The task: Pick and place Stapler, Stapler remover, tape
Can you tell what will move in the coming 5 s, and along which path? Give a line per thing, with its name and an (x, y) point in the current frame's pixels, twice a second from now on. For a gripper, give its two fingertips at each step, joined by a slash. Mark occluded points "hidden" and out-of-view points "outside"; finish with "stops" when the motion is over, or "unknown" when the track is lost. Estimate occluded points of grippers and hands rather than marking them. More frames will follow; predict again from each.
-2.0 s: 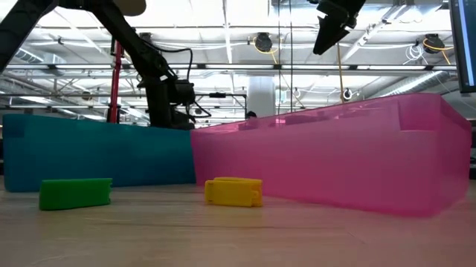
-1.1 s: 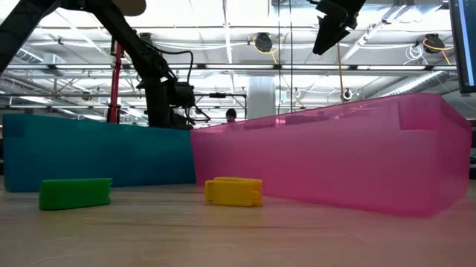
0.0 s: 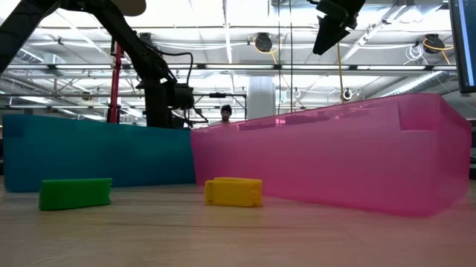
robot's left gripper: (162, 162)/(165, 162) (162, 161)/(166, 162) (164, 162)/(168, 162) (167, 148)/(171, 148) (165, 151)/(178, 152) (162, 170)/(174, 171) (164, 168)/(167, 169) (158, 109)/(162, 108) (120, 71)/(125, 69) (78, 118)/(84, 117) (75, 168)/(83, 166)

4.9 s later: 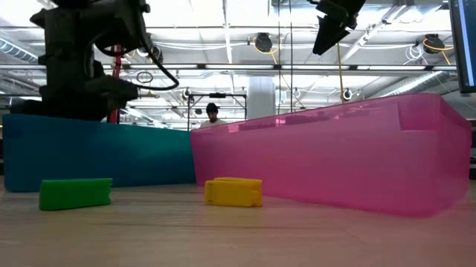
robot's left gripper: (74, 163)/(81, 162) (72, 169)/(87, 166) (76, 161)/(100, 155) (113, 100)/(128, 79) (83, 81)/(101, 34) (71, 101)/(110, 54) (82, 165)/(119, 152) (108, 161)/(134, 154) (107, 161)/(131, 154) (106, 161)/(127, 155) (91, 163)/(109, 161)
robot's right gripper: (315, 55)/(319, 55) (315, 55)/(319, 55) (313, 53)/(317, 55) (313, 53)/(317, 55) (313, 53)/(317, 55) (314, 54)/(316, 55) (314, 53)/(316, 55) (311, 49)/(314, 51) (341, 38)/(337, 46) (362, 27)/(349, 42) (363, 16)/(351, 34)

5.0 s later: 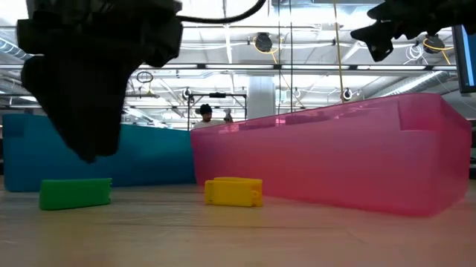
green stapler: (75, 194) (75, 194) (75, 194) (75, 194) (75, 194) (75, 193) (93, 160) (162, 42) (116, 97) hidden hidden
robot's left gripper: (91, 163)/(109, 161) (82, 167)/(105, 161) (88, 166)/(114, 158) (89, 166)/(114, 158) (89, 166)/(116, 157) (67, 204)/(89, 207) (56, 224)/(66, 229) (168, 45)/(174, 38) (113, 84)/(117, 85) (99, 138)/(102, 140) (107, 139)/(110, 141)
robot's right gripper: (363, 16)/(351, 34) (364, 17)/(352, 35) (369, 29)/(357, 46) (364, 42)/(356, 57) (364, 47)/(355, 63) stops

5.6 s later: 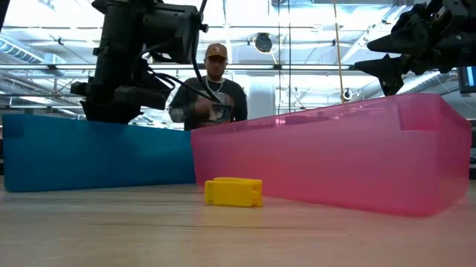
robot's left gripper: (98, 150)/(102, 152) (95, 149)/(103, 153) (102, 115)/(119, 114) (194, 11)/outside outside outside (214, 2)/outside (224, 79)/(257, 52) (243, 66)/(267, 33) (231, 96)/(244, 75) (234, 128)/(242, 119)

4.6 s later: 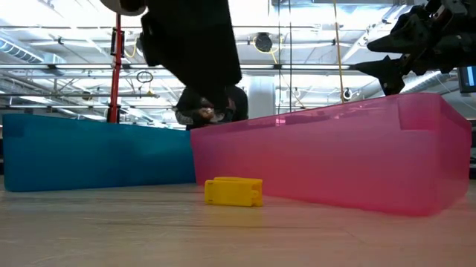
yellow staple remover: (234, 192) (234, 192) (234, 192) (234, 192) (235, 193) (237, 195) (211, 132) (119, 65) hidden hidden hidden
robot's left gripper: (226, 106)/(236, 89) (237, 133)/(245, 125) (239, 138)/(245, 133) (241, 164)/(245, 165) (244, 180)/(248, 186) (234, 215)/(237, 226) (222, 184)/(226, 180) (139, 60)/(143, 57) (64, 122)/(67, 124) (60, 140)/(63, 142) (63, 145)/(75, 149)

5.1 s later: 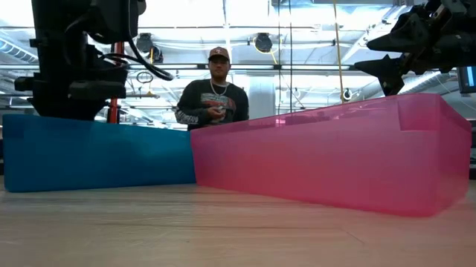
robot's left gripper: (63, 145)/(78, 150) (86, 116)/(107, 112) (105, 77)/(126, 57) (94, 64)/(115, 40) (93, 65)/(114, 42) (80, 60)/(99, 34) (75, 58)/(93, 31) (79, 57)/(97, 31) stops
robot's right gripper: (363, 47)/(355, 65) (386, 4)/(368, 26) outside outside outside outside outside outside outside outside outside

